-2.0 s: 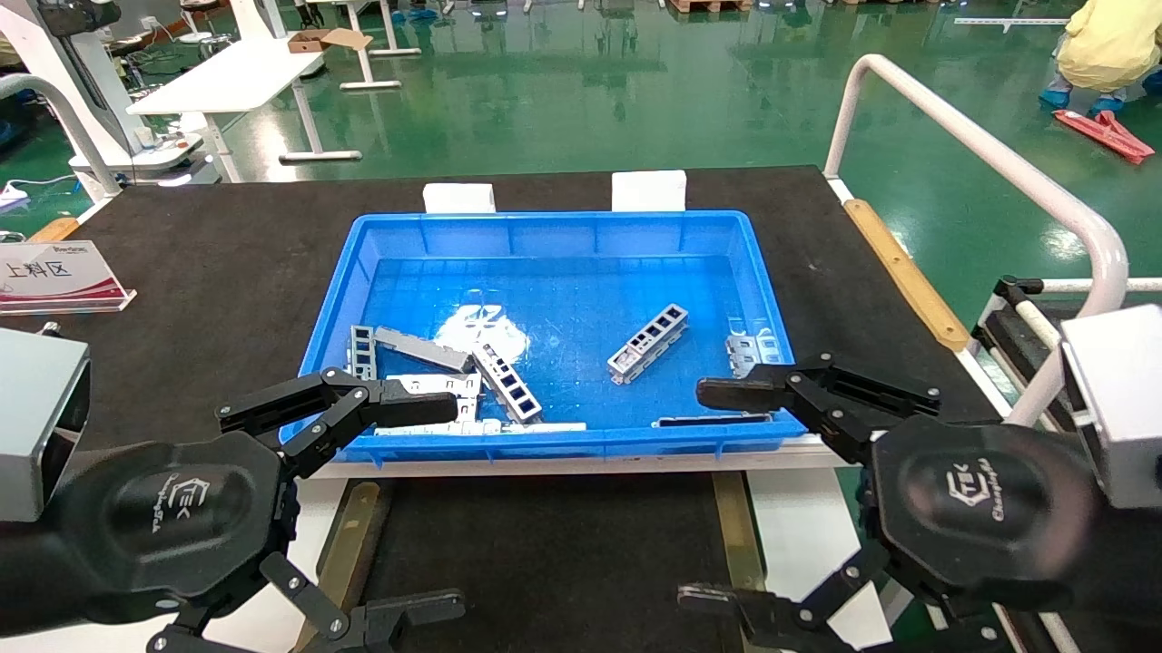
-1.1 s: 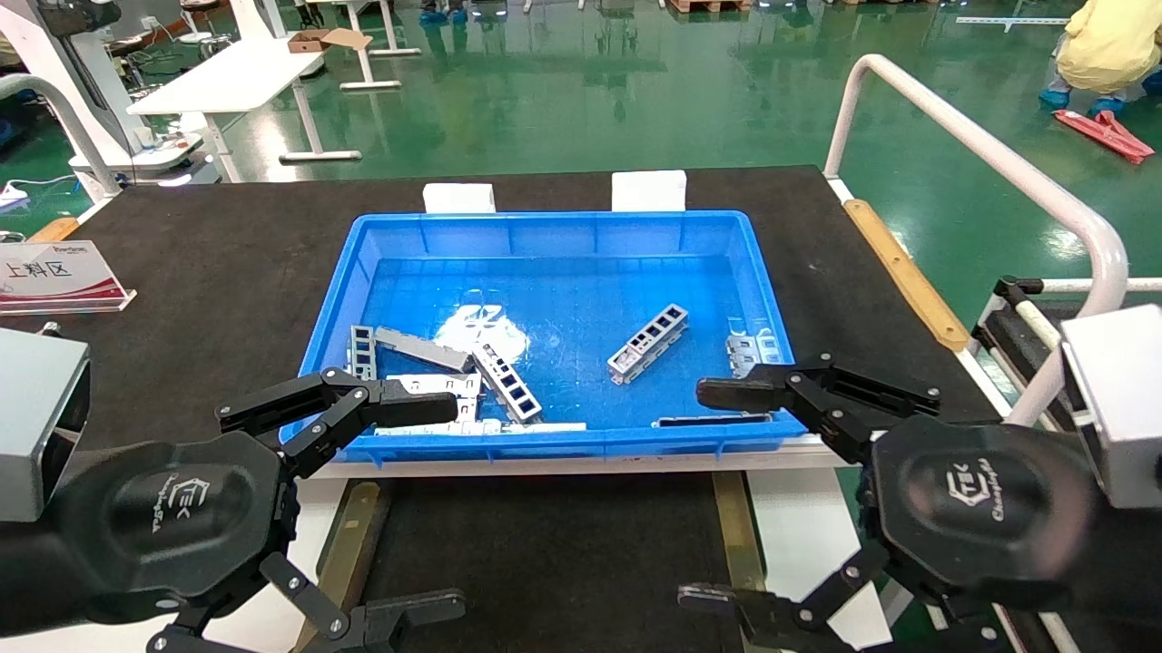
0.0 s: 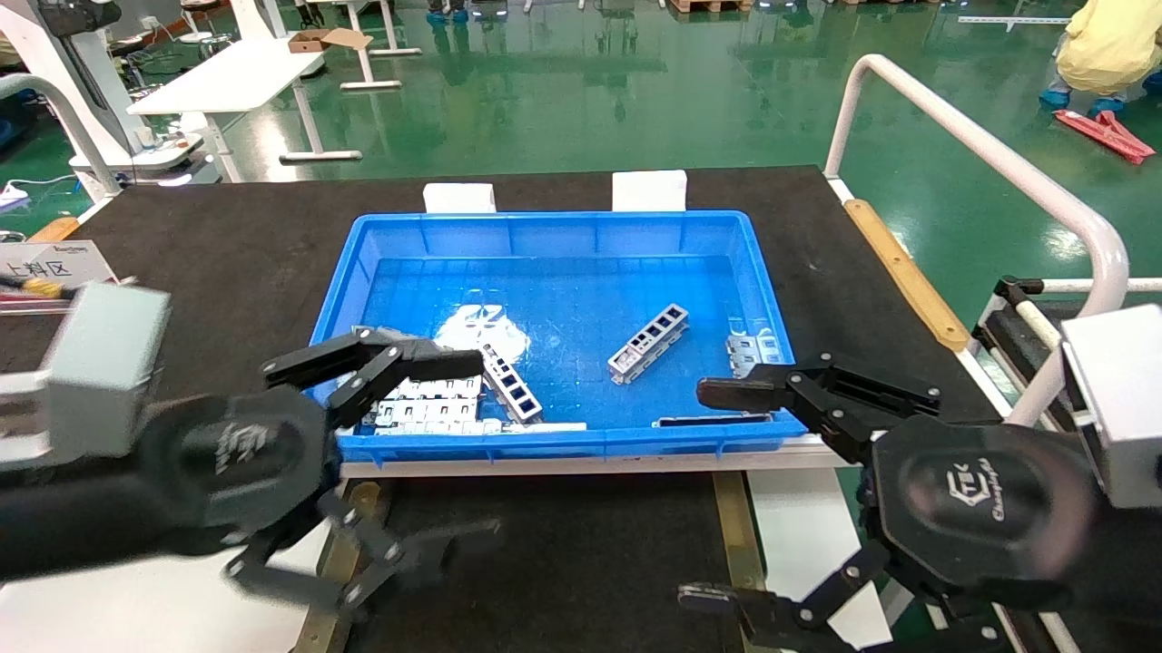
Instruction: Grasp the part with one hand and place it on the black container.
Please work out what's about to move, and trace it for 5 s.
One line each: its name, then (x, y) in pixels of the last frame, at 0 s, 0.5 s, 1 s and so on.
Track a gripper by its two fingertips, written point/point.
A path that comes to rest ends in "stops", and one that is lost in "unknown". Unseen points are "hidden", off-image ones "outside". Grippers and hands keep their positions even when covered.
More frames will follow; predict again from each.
grey slotted metal bracket: (648, 343) (648, 343) (648, 343) (648, 343) (648, 343) (648, 343) (653, 345) (659, 348) (662, 294) (681, 280) (670, 396)
robot's left gripper: (457, 497)/(447, 363) (584, 400)/(553, 308) (662, 336)/(619, 274) (657, 347)/(613, 299) (650, 357)/(604, 312) (656, 367)/(611, 327) (652, 372)/(621, 343) (645, 368)/(630, 356) (644, 309)/(633, 301) (649, 294)/(640, 283) (630, 417)/(621, 402)
robot's right gripper: (706, 569)/(714, 412) (706, 569)/(714, 412) (706, 569)/(714, 412) (706, 569)/(714, 412) (706, 569)/(714, 412) (701, 562)/(709, 417) (686, 533)/(694, 435) (678, 498)/(681, 463) (678, 484)/(679, 476) stops

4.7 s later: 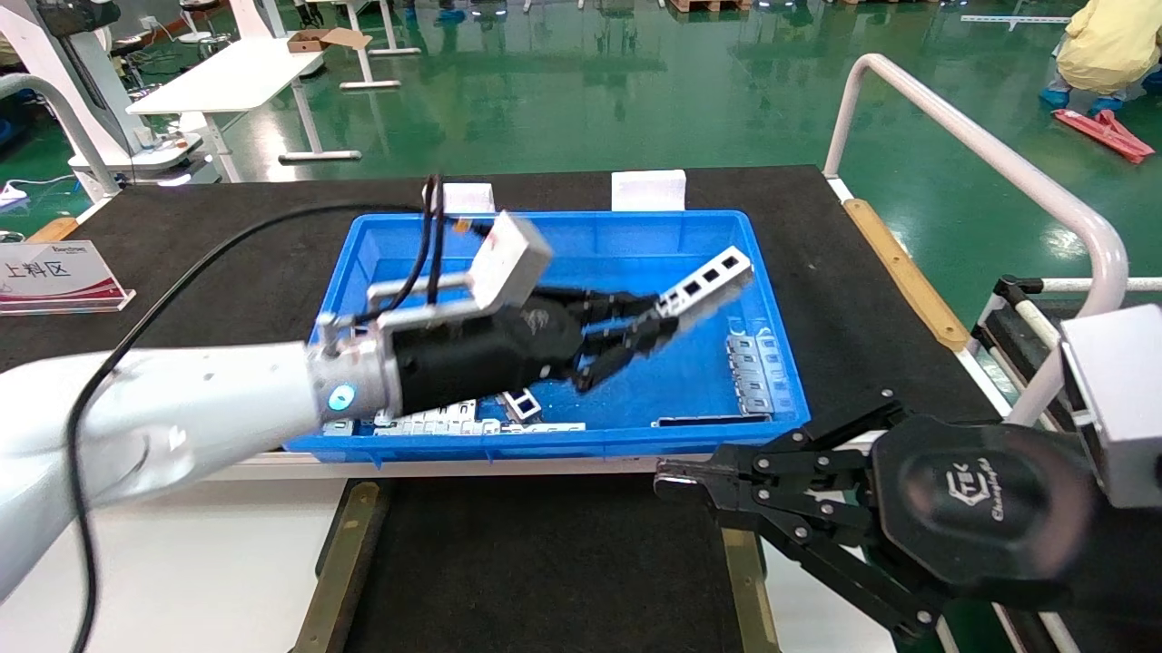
grey slotted metal bracket: (694, 296) (655, 463) (617, 573) (594, 557) (586, 531) (583, 522) (582, 525) (587, 530) stops
robot's left gripper: (646, 326)/(637, 314) (614, 490)/(606, 474) (584, 602)/(575, 590) (577, 566)/(566, 562) (577, 543)/(565, 542) (575, 534)/(563, 535) (573, 538)/(562, 540) (578, 541)/(562, 543) (591, 538)/(559, 534) (583, 559)/(535, 529) (544, 562)/(497, 509)
robot's right gripper: (678, 484)/(679, 476) (678, 484)/(679, 476) (678, 484)/(679, 476) (678, 484)/(679, 476) (678, 484)/(679, 476) (678, 484)/(679, 476) (678, 484)/(679, 476) (678, 492)/(680, 468) (683, 524)/(690, 441) (698, 557)/(706, 420) (705, 569)/(714, 412)

